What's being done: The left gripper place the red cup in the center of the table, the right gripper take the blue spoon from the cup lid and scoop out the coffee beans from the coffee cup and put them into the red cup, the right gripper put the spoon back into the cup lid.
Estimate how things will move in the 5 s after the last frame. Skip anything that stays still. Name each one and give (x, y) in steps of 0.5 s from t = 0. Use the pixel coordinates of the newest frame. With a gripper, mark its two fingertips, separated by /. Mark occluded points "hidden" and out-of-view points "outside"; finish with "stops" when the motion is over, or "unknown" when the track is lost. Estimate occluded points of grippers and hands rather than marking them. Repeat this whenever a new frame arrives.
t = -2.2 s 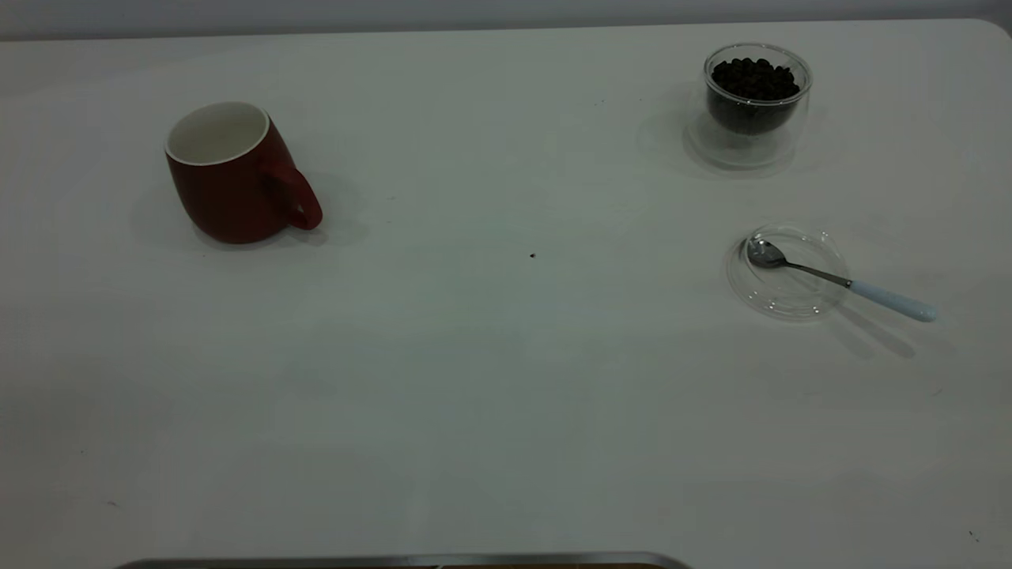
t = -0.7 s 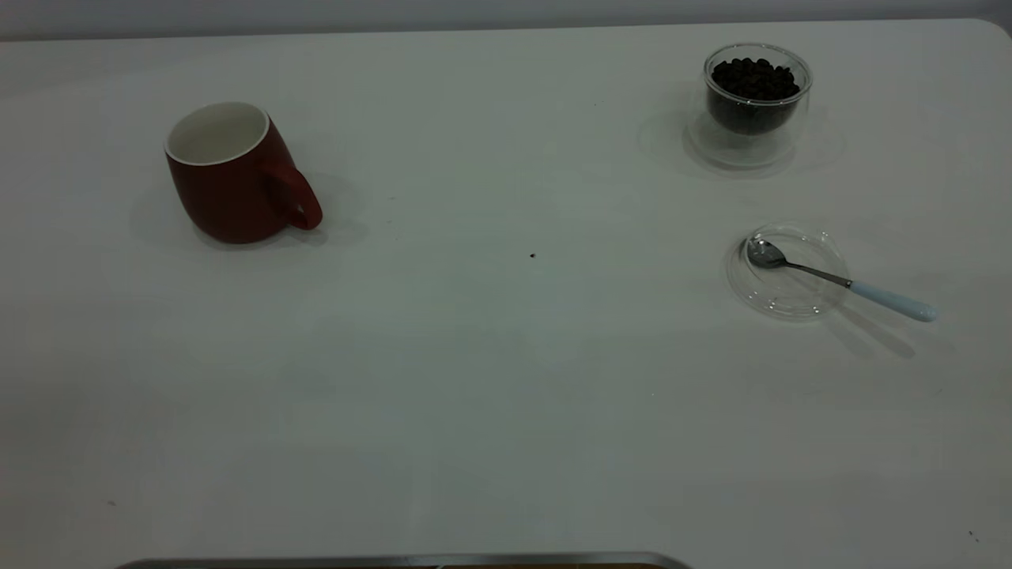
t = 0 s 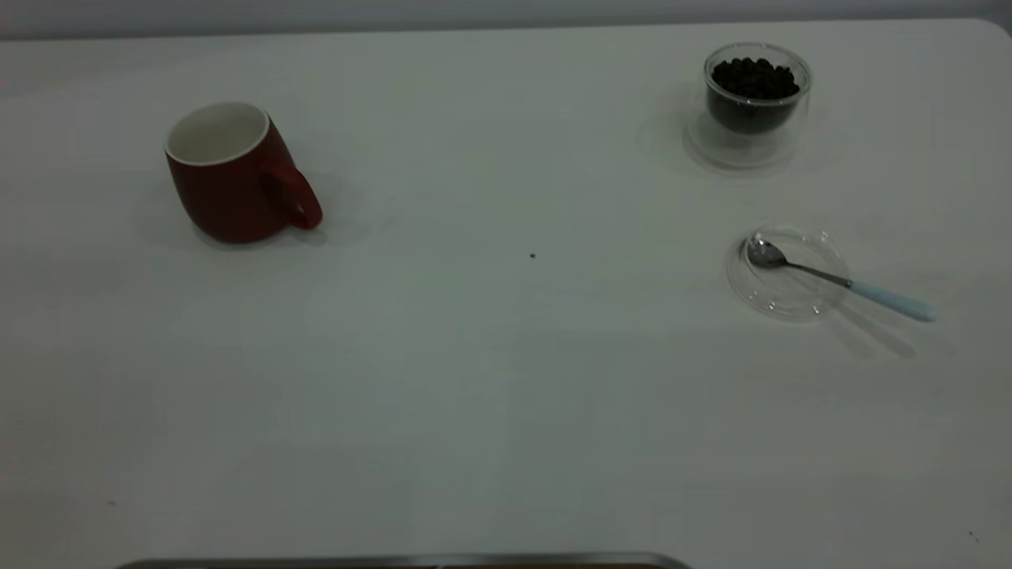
red cup: (237, 174) (237, 174) (237, 174) (237, 174) (245, 172) (298, 171) (401, 180) (492, 188) stops
robot's left gripper: outside outside outside outside (108, 115)/(107, 163) (219, 125)/(209, 173) (354, 135)/(344, 186) (418, 139)/(415, 192) outside outside outside

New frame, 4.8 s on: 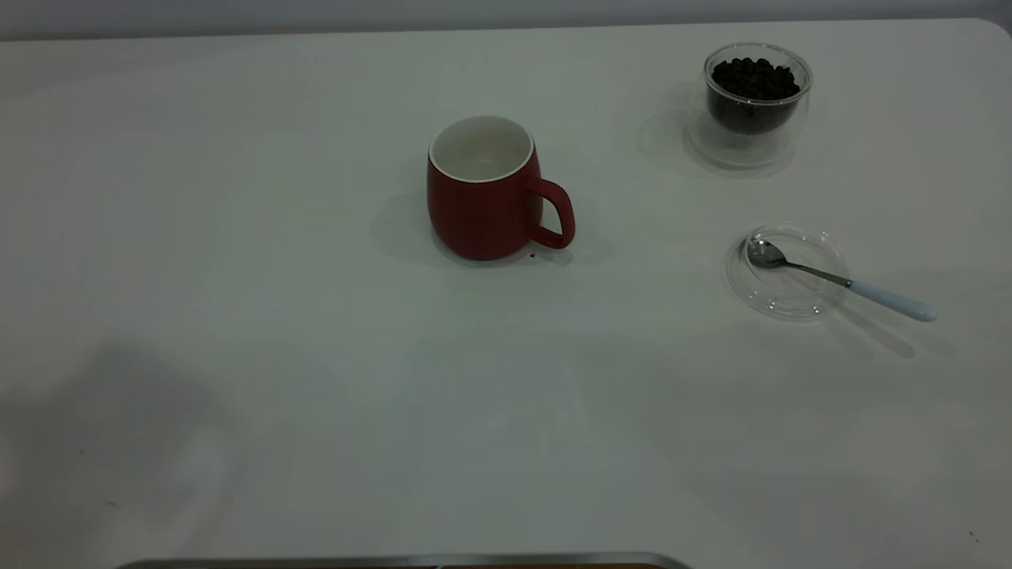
robot's right gripper: outside outside outside outside outside outside outside outside (1003, 36)/outside (979, 103)/outside (960, 219)/(988, 295)

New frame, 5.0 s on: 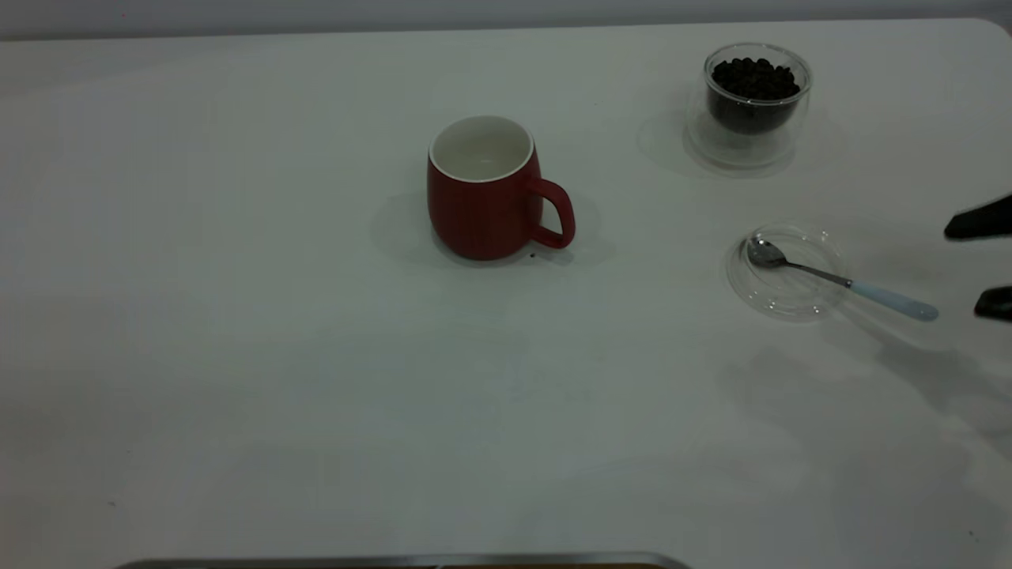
blue-handled spoon: (840, 281) (840, 281) (840, 281) (840, 281) (840, 281) (837, 275) (837, 263) (852, 253) (883, 197) (891, 90) (863, 55)
robot's right gripper: (957, 229)/(984, 304) (927, 263)/(945, 334) (921, 269)/(939, 337) (899, 275)/(915, 341) (890, 282)/(901, 327) (893, 294)/(899, 316) (891, 278)/(893, 291) (909, 270)/(912, 282) (952, 229)/(957, 242) (968, 91)/(970, 105) (918, 53)/(924, 63)

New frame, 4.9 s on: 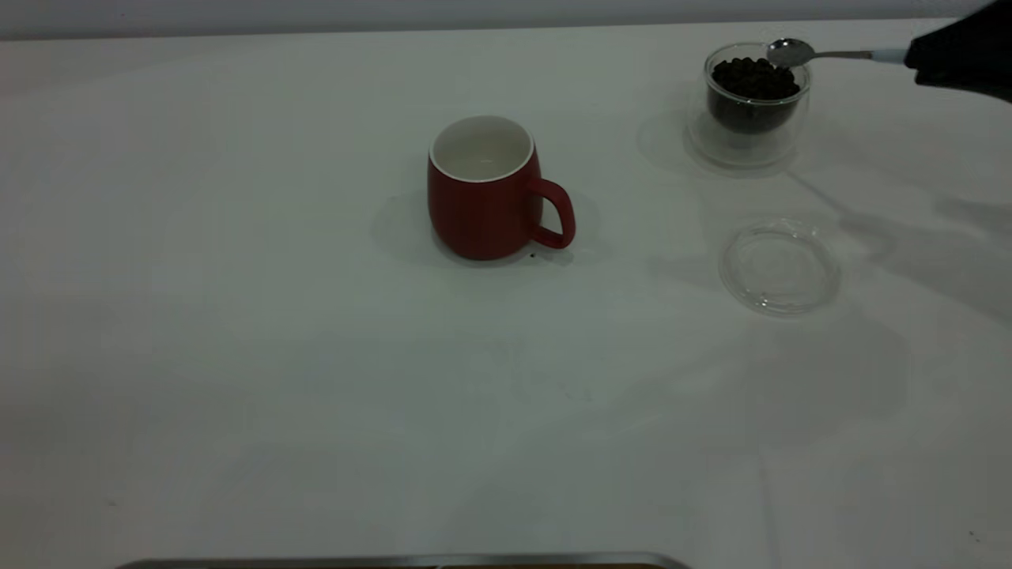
blue-handled spoon: (862, 55) (865, 56) (831, 80) (808, 89) (811, 71) (810, 55) (808, 48) (809, 39) (800, 23) (738, 29) (625, 56)
robot's right gripper: (920, 62)/(925, 73) (909, 60)/(916, 68) (873, 80)/(881, 88) (847, 100)/(853, 110) (861, 74)/(864, 86) (860, 61)/(862, 74) (860, 59)/(861, 72) (862, 49)/(863, 62) (864, 28)/(864, 42) (796, 33)/(796, 47) (685, 60)/(687, 74)

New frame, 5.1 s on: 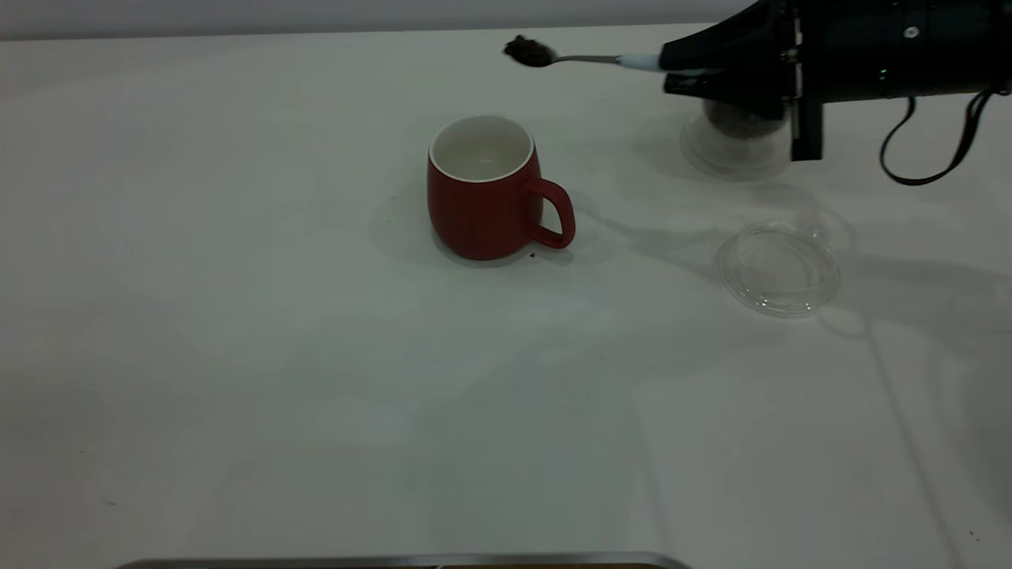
blue-handled spoon: (607, 60) (577, 88) (547, 115) (558, 128) (569, 138) (572, 77) (667, 99) (777, 152) (861, 212) (845, 261) (823, 252)
robot's right gripper: (672, 64)/(674, 78) (625, 81)/(628, 95) (613, 114)/(618, 126) (621, 129)/(626, 138) (631, 143)/(637, 146) (634, 107)/(641, 110) (713, 84)/(720, 95) (843, 165)/(851, 177) (916, 208)/(925, 220) (891, 266)/(900, 278) (865, 255)/(873, 266)

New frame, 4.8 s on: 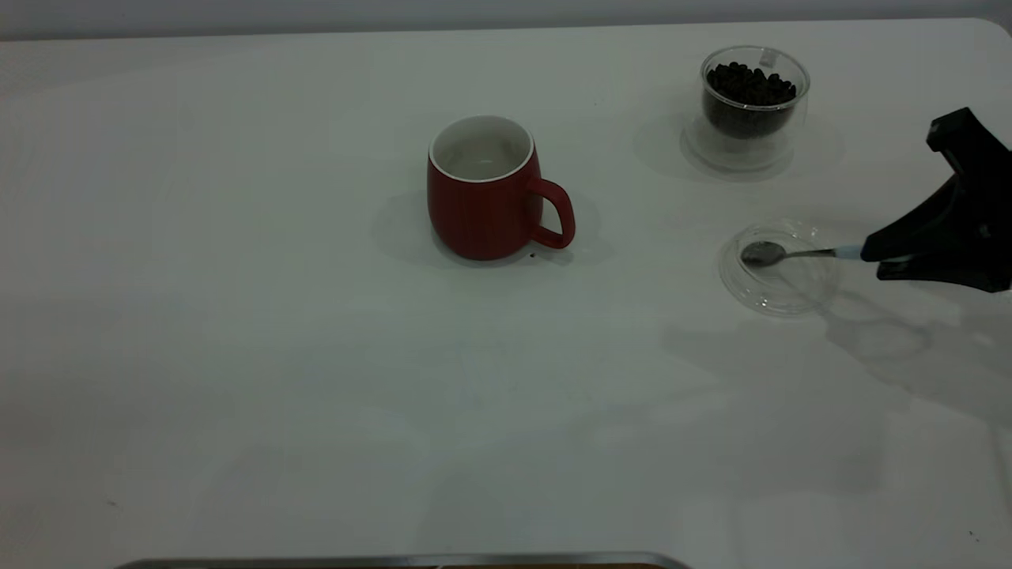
clear cup lid: (780, 267) (770, 258) (772, 254) (777, 252) (789, 246) (797, 242) stops
robot's right gripper: (877, 257)/(885, 268) (854, 267)/(862, 278) (866, 281)/(876, 293) (875, 290)/(891, 308) (883, 282)/(903, 303) (867, 266)/(906, 307) (993, 50)/outside outside outside outside outside

